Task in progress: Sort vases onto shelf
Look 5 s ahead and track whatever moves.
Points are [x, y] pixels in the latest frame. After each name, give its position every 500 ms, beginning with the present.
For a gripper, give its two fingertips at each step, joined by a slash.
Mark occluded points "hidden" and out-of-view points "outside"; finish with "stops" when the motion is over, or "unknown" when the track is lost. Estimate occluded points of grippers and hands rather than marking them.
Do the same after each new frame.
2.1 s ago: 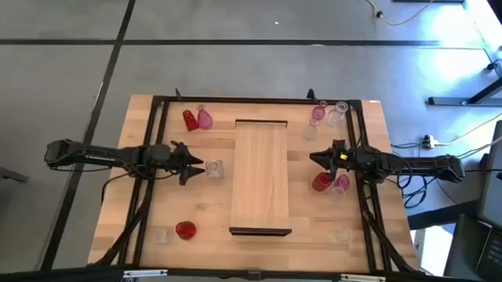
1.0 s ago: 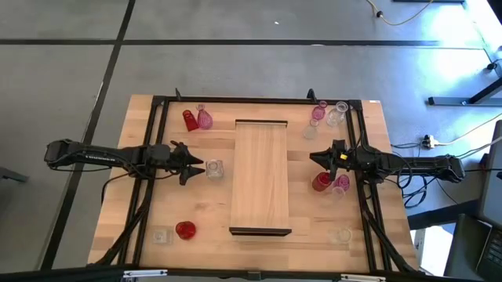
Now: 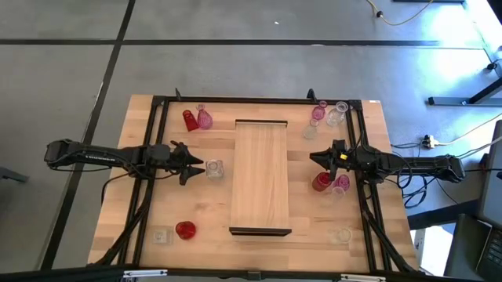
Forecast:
robot's left gripper: [204, 163]/[205, 171] [204, 163]/[205, 171] [204, 163]/[205, 171] [204, 160]/[206, 168] [203, 151]/[206, 155] [201, 145]/[205, 145] [198, 124]/[195, 126] [204, 123]/[209, 129] [206, 153]/[213, 158] [203, 157]/[212, 163] [205, 160]/[213, 167]
robot's right gripper: [310, 157]/[310, 155] [310, 157]/[310, 155] [310, 157]/[310, 155] [310, 157]/[310, 155] [312, 147]/[312, 146] [317, 136]/[317, 136] [328, 124]/[327, 124] [352, 108]/[351, 107] [345, 97]/[345, 95] stops

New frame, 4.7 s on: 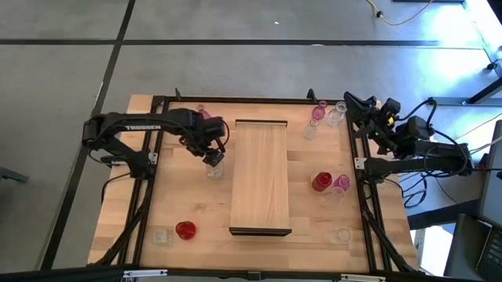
clear square glass vase: [214, 168] [214, 168] [206, 163] [227, 128] [237, 130] [241, 129] stops
robot's left gripper: [204, 157]/[212, 163] [206, 163]/[212, 168] [205, 159]/[206, 159] [222, 127]/[223, 127] [234, 126]/[235, 127] [237, 122]/[238, 123] [240, 122]/[242, 123] [242, 120]/[244, 122] [243, 118]/[246, 120] [228, 96]/[231, 98] [209, 95]/[213, 97]

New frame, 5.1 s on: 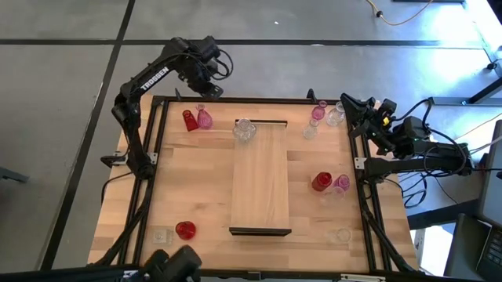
pink ribbed glass vase: [204, 118] [204, 118] [204, 118] [202, 119] [203, 126] [209, 164] [237, 164] stops
robot's left gripper: [206, 96]/[210, 99] [191, 103]/[197, 106] [197, 105]/[202, 108] [198, 112]/[200, 113] [201, 120]/[201, 120] [201, 154]/[201, 154] [229, 156]/[230, 156] [234, 151]/[235, 152] [234, 149]/[236, 150] [236, 148]/[239, 150] [238, 141]/[241, 143]
robot's right gripper: [340, 96]/[341, 95] [340, 96]/[341, 95] [340, 97]/[341, 95] [341, 96]/[341, 95] [340, 96]/[341, 95] [334, 98]/[335, 97] [327, 102]/[327, 101] stops

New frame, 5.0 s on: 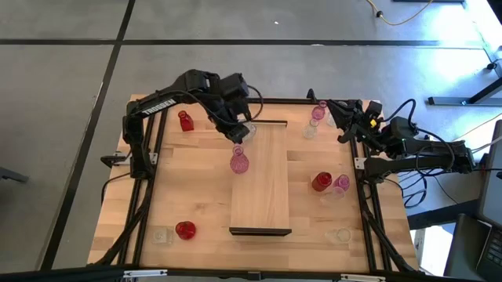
robot's left gripper: [238, 141]/[241, 143] [224, 142]/[225, 143] [222, 159]/[222, 159] [232, 160]/[232, 160] [236, 157]/[236, 157] [204, 137]/[204, 137] [185, 112]/[185, 112] [176, 111]/[183, 114] [178, 108]/[185, 110] [176, 112]/[182, 114] [178, 112]/[184, 114]

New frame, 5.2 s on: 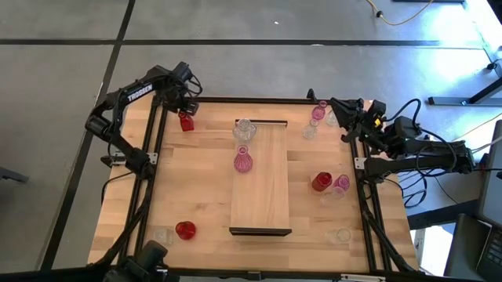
red square glass vase: [186, 121] [186, 129] [186, 141] [187, 166] [204, 183] [238, 187] [242, 188] [238, 185] [241, 187] [245, 189] [245, 189]
robot's left gripper: [179, 114]/[184, 116] [183, 119]/[184, 120] [184, 132]/[184, 133] [176, 158]/[176, 159] [193, 176]/[194, 176] [229, 180]/[229, 180] [235, 180]/[235, 180] [235, 177]/[236, 178] [238, 177]/[239, 178] [242, 179]/[243, 180] [242, 181]/[244, 182]
robot's right gripper: [331, 101]/[331, 99] [331, 101]/[331, 100] [330, 102]/[330, 101] [326, 101]/[326, 100] [318, 94]/[319, 92] [319, 98]/[320, 96] [325, 103]/[326, 101] [327, 104]/[328, 102] [327, 105]/[328, 103] stops

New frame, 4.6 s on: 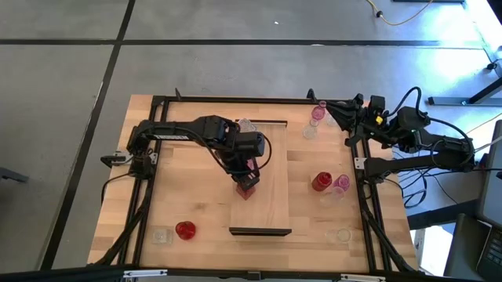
red round glass vase: [185, 230] [185, 230] [185, 230] [185, 230] [185, 230] [185, 230] [185, 230] [185, 230] [188, 232] [191, 234] [194, 221]
robot's left gripper: [243, 180]/[244, 182] [242, 181]/[244, 182] [241, 179]/[244, 182] [238, 176]/[243, 181] [230, 172]/[235, 177] [214, 190]/[218, 197] [180, 225]/[185, 232] [173, 231]/[178, 233] [173, 226]/[177, 228] [186, 232]/[189, 233] [185, 223]/[186, 224]
robot's right gripper: [327, 106]/[327, 104] [325, 108]/[326, 106] [326, 108]/[326, 106] [325, 108]/[326, 106] [325, 108]/[325, 106] [321, 110]/[321, 108] [318, 112]/[318, 110] [315, 112]/[315, 110] [314, 113]/[314, 111] [316, 111]/[316, 108] [309, 117]/[309, 114]

